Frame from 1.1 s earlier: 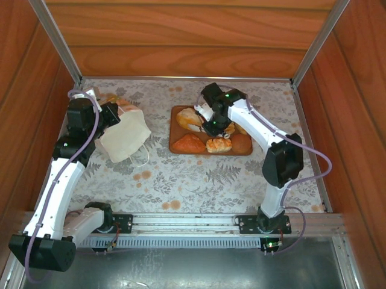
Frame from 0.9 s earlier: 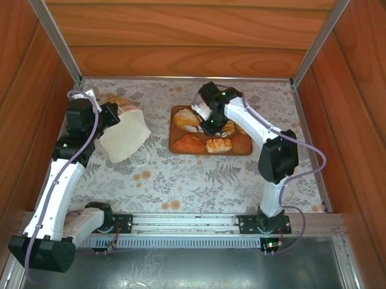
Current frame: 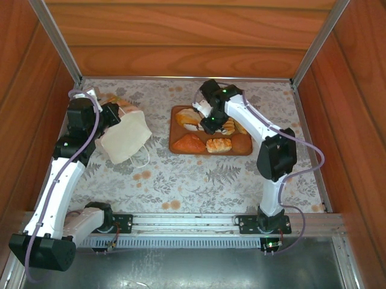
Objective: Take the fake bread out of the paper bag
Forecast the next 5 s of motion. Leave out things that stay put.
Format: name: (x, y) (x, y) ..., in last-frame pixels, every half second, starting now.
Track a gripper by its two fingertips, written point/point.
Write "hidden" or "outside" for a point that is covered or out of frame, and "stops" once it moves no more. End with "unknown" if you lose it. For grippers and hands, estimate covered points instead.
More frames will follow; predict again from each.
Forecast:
metal tongs: (204, 125) (241, 116) (272, 125) (266, 137) (267, 138) stops
robot's left gripper: (118, 105)/(118, 105) (120, 106)/(120, 106) (121, 106)/(121, 106) (121, 106)/(121, 106) (121, 106)/(121, 106) (121, 106)/(121, 106) (121, 105)/(121, 105) (120, 102)/(120, 102) (122, 99)/(122, 99) (122, 95)/(122, 95) (122, 95)/(122, 95)
robot's right gripper: (207, 132)/(215, 126) (238, 120)/(247, 118) (265, 133)/(273, 137) (261, 142)/(271, 146) (261, 144)/(274, 148) (261, 145)/(275, 150) (260, 146)/(275, 152) (251, 117)/(261, 122) (211, 125)/(220, 128) (159, 141)/(168, 144) (154, 141)/(156, 142)

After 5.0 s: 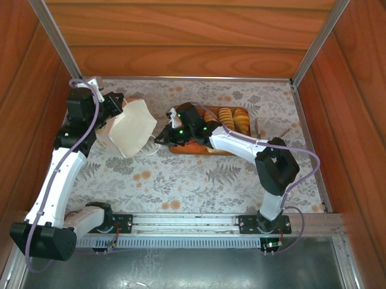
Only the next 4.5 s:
white paper bag: (125, 125) (130, 115) (139, 106) stops
robot's left gripper: (122, 95)/(122, 95) (117, 78)/(117, 78) (116, 65)/(116, 65) (111, 67)/(126, 58) (76, 85)/(99, 75) (81, 140)/(102, 130) (91, 134)/(113, 129) (95, 131)/(116, 127) stops
robot's right gripper: (154, 142)/(156, 142) (157, 111)/(157, 111) (161, 91)/(161, 91) (163, 85)/(176, 86) (216, 86)/(242, 81) (260, 137)/(282, 141) (251, 130)/(272, 132) (245, 127)/(266, 127) stops

